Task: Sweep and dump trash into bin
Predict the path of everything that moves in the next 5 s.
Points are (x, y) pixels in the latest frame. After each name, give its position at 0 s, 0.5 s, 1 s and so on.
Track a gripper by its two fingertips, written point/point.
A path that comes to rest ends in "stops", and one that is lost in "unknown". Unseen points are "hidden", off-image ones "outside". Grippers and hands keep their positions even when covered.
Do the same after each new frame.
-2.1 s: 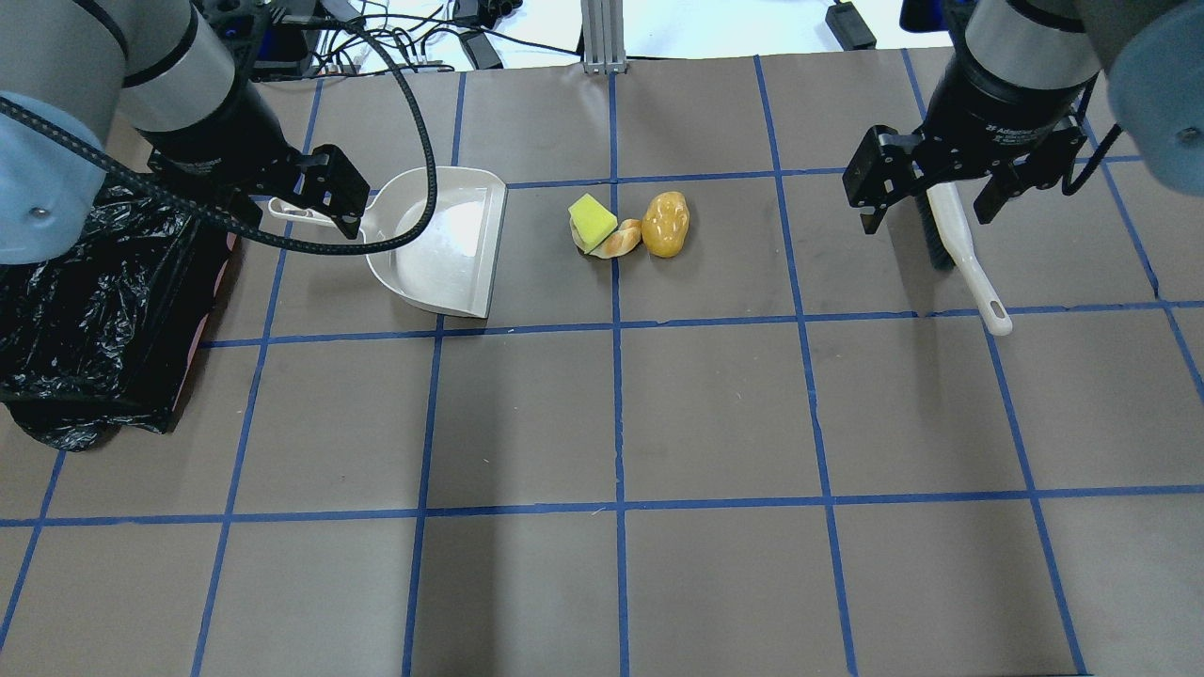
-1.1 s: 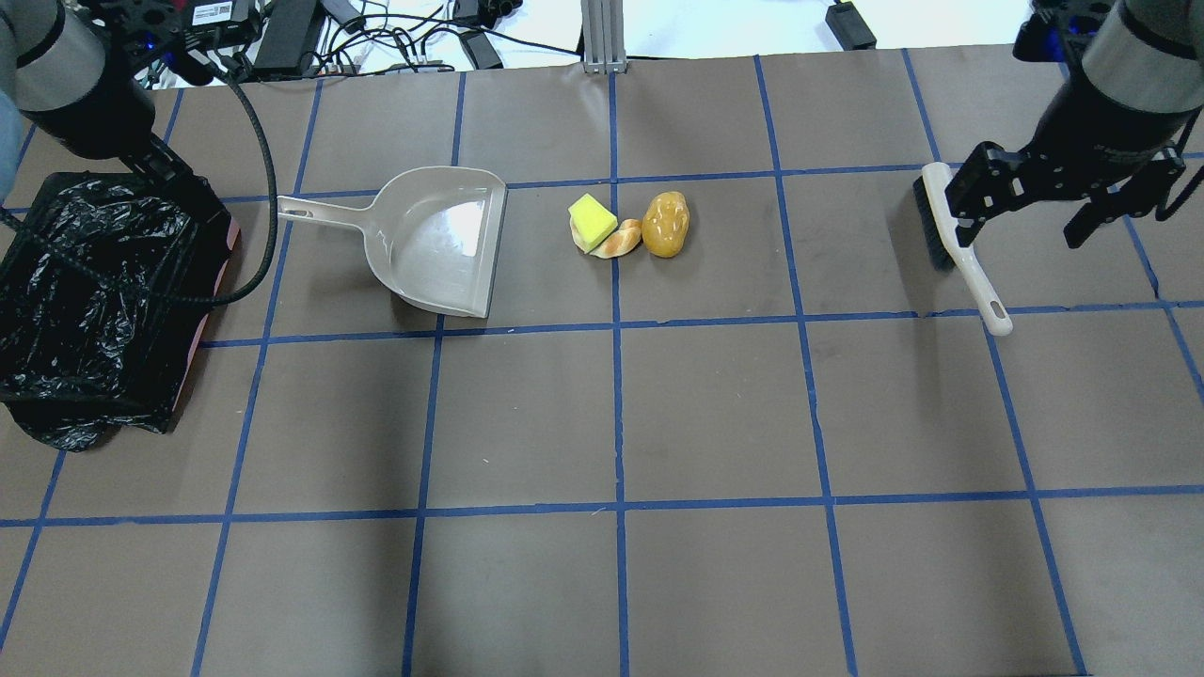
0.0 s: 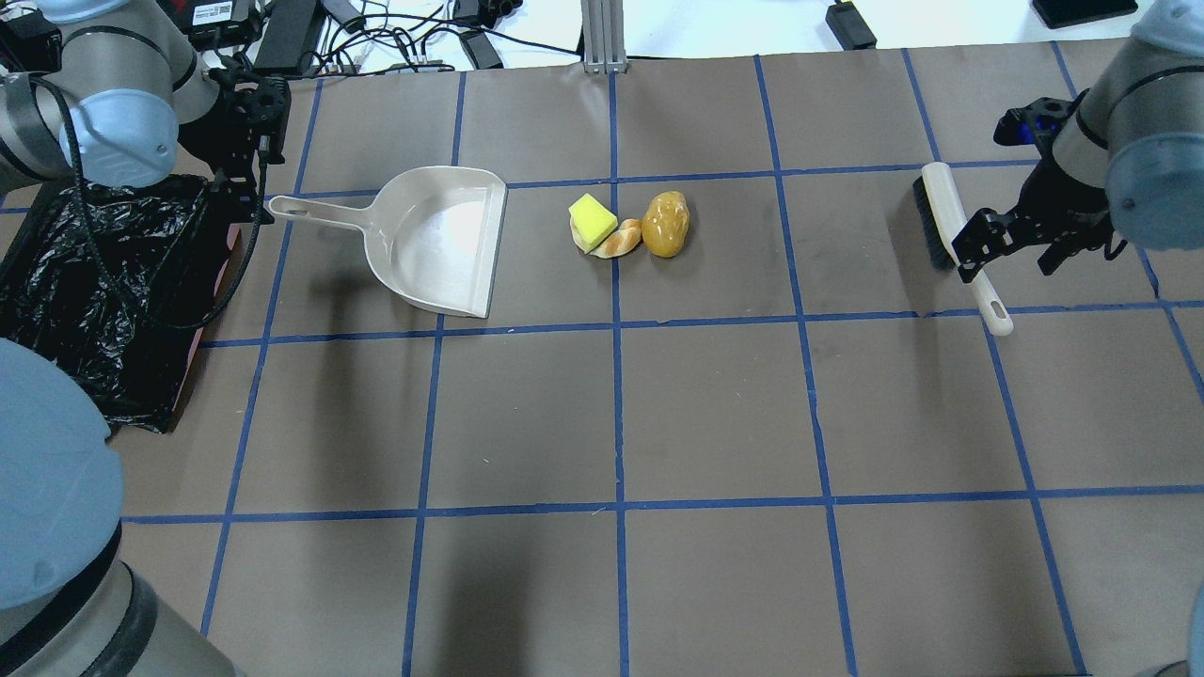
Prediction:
white hand brush with black bristles: (954, 237) (954, 237) (954, 237) (954, 237) (954, 237) (954, 235) (956, 230) (933, 220) (852, 204) (773, 215) (723, 231)
robot's left gripper: (280, 167)/(271, 222) (305, 186)/(294, 237) (313, 193)/(304, 241) (315, 202)/(309, 239) (315, 209)/(311, 235) stops
robot's right gripper: (964, 278)/(1037, 271) (953, 294)/(1021, 291) (956, 304)/(1021, 304) (956, 308)/(1015, 309) (957, 307)/(1009, 308) (960, 306)/(1004, 307) (971, 306)/(990, 307) (956, 287)/(976, 287) (861, 262)/(881, 263) (763, 280)/(782, 283) (709, 297)/(728, 300)

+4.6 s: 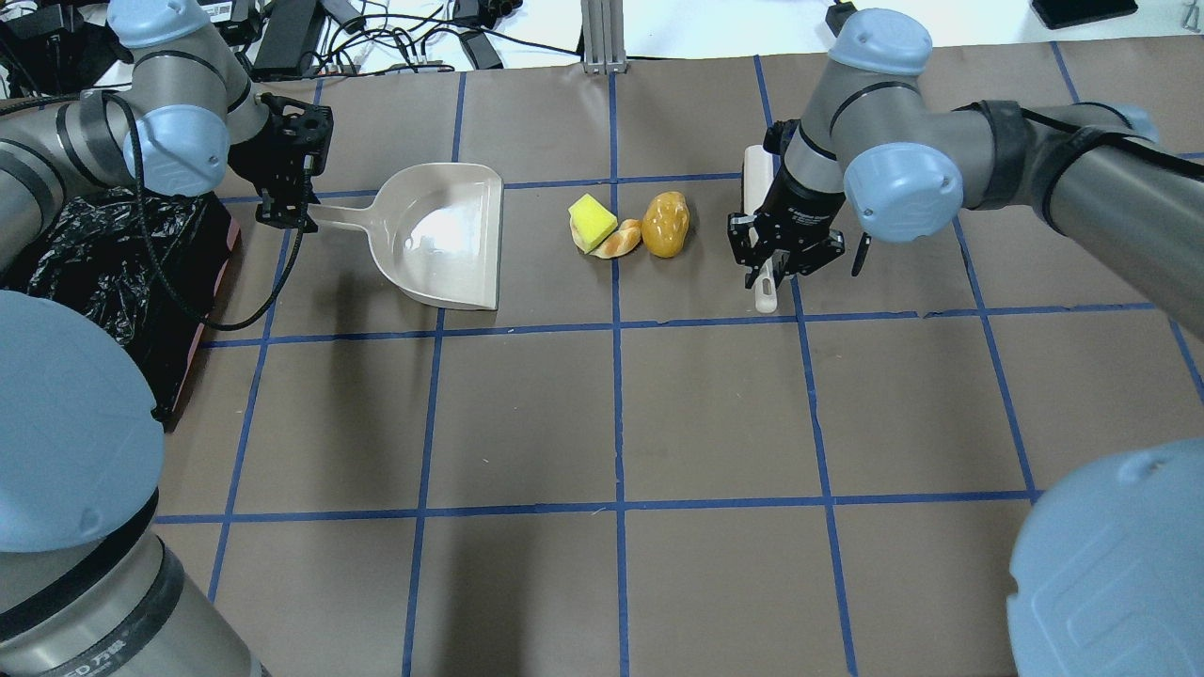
white hand brush with black bristles: (758, 220) (714, 233) (672, 232) (629, 229) (587, 226) (546, 230) (506, 234) (473, 234) (458, 223) (468, 217) (582, 188)
yellow-green sponge: (593, 220) (593, 220) (572, 227) (548, 234) (523, 242) (485, 250) (448, 259) (419, 264) (413, 260) (414, 258) (411, 250)
golden croissant: (609, 237) (609, 237) (586, 244) (559, 251) (531, 258) (499, 262) (468, 266) (446, 269) hidden (438, 259) (436, 252)
yellow-brown potato: (666, 224) (666, 224) (637, 216) (604, 207) (574, 199) hidden hidden hidden hidden hidden hidden
robot's right gripper: (750, 284)/(769, 288) (700, 299)/(719, 303) (658, 305)/(676, 309) (613, 294)/(631, 299) (568, 288)/(586, 294) (532, 297)/(549, 303) (485, 300)/(503, 307) (443, 298)/(461, 306) (425, 279)/(444, 287) (442, 276)/(461, 285) (544, 262)/(564, 268)

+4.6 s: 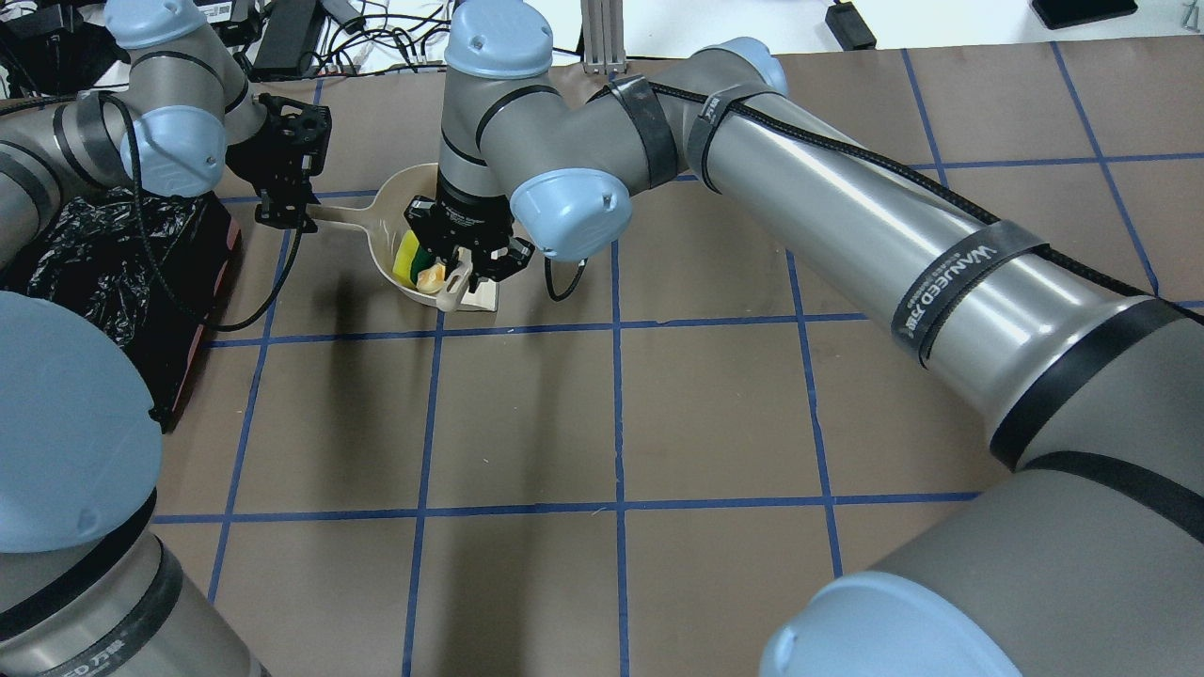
beige dustpan: (427, 233) (423, 225) (398, 205) (333, 177) (215, 172) (90, 199) (20, 247) (0, 276) (0, 292) (0, 308) (0, 310)
white hand brush with black bristles: (470, 216) (609, 181) (757, 160) (879, 164) (938, 185) (962, 209) (971, 223) stops
yellow-green sponge: (414, 258) (410, 248) (385, 229) (320, 205) (203, 204) (76, 235) (15, 281) hidden hidden hidden hidden
golden croissant: (438, 259) (436, 250) (412, 231) (350, 205) (237, 201) (114, 232) (41, 282) (16, 311) (10, 324) (5, 338) (2, 339)
yellow-brown potato: hidden (461, 182) (436, 163) (369, 130) (246, 122) (118, 148) (54, 196) (38, 229) (39, 249) (39, 270) (44, 279)
robot's left gripper: (317, 212)/(313, 231) (314, 211)/(311, 230) (285, 203)/(283, 223) (203, 182)/(201, 203) (73, 192)/(73, 213) outside outside outside outside outside outside
robot's right gripper: (453, 277)/(473, 286) (578, 252)/(598, 259) (763, 227)/(785, 230) (881, 232)/(904, 233) (949, 263)/(972, 263) (981, 281)/(1002, 281) (985, 299)/(1006, 298) (984, 303)/(1004, 304) (980, 310)/(1000, 310) (982, 305)/(1001, 305) (984, 299)/(1003, 299)

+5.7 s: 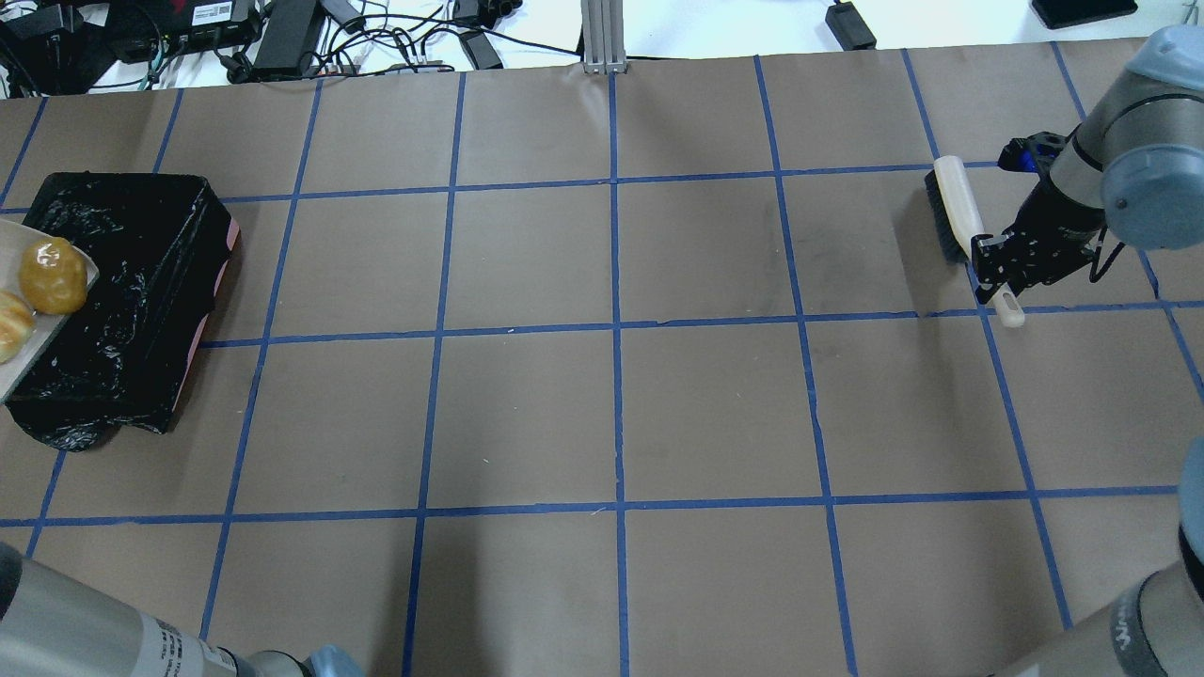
beige dustpan: (0, 293) (0, 289) (14, 278) (57, 255) (159, 214) (295, 198) (389, 219) (409, 226) (420, 232) stops
golden croissant: (2, 325) (75, 335) (124, 342) stops
yellow-brown potato: (55, 275) (110, 281) (147, 286) hidden hidden (147, 286) stops
robot's left gripper: outside outside outside outside (8, 143)/outside (167, 165)/(158, 186) (278, 186)/(271, 205) (303, 197)/(297, 216) (310, 201)/(305, 219) (311, 192)/(302, 230) (311, 176)/(308, 212)
robot's right gripper: (980, 300)/(999, 301) (978, 302)/(997, 303) (977, 304)/(996, 304) (974, 303)/(997, 304) (971, 292)/(1022, 294) (992, 258)/(1069, 260) (1009, 211)/(1099, 211) (920, 228)/(1011, 216) (845, 247)/(935, 230) stops

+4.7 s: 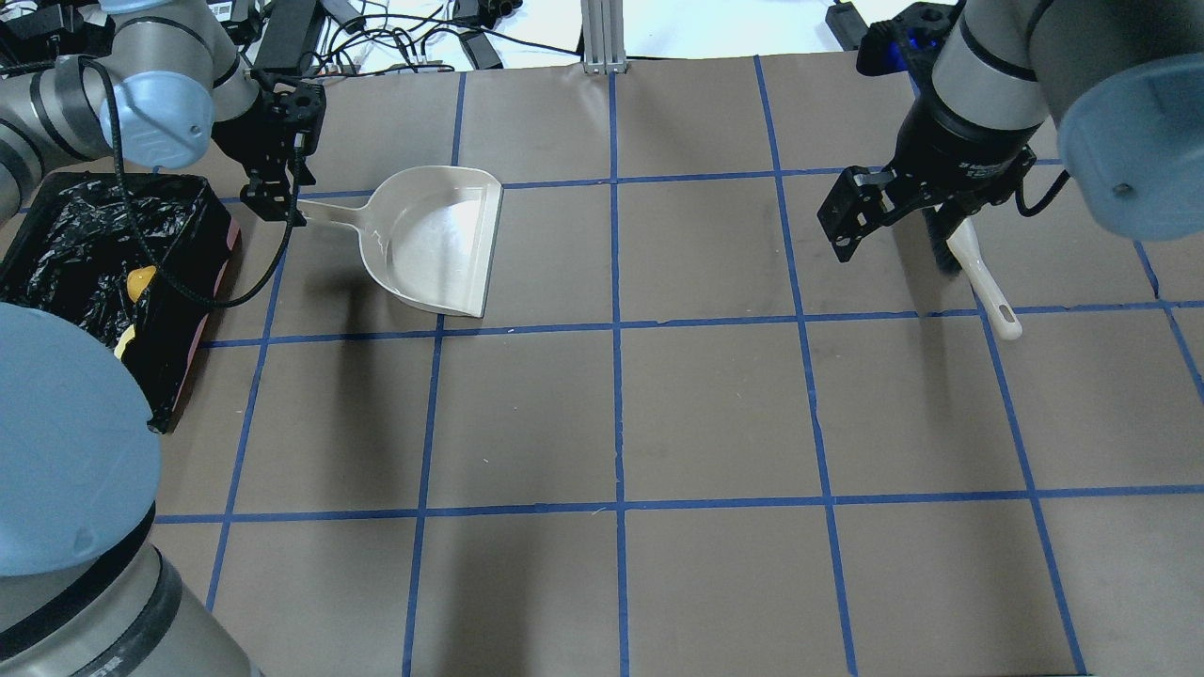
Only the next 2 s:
robot's left gripper: (310, 186)/(302, 225) (319, 160)/(321, 194) (341, 146)/(369, 190) (303, 175)/(383, 197) (277, 208)/(373, 206)

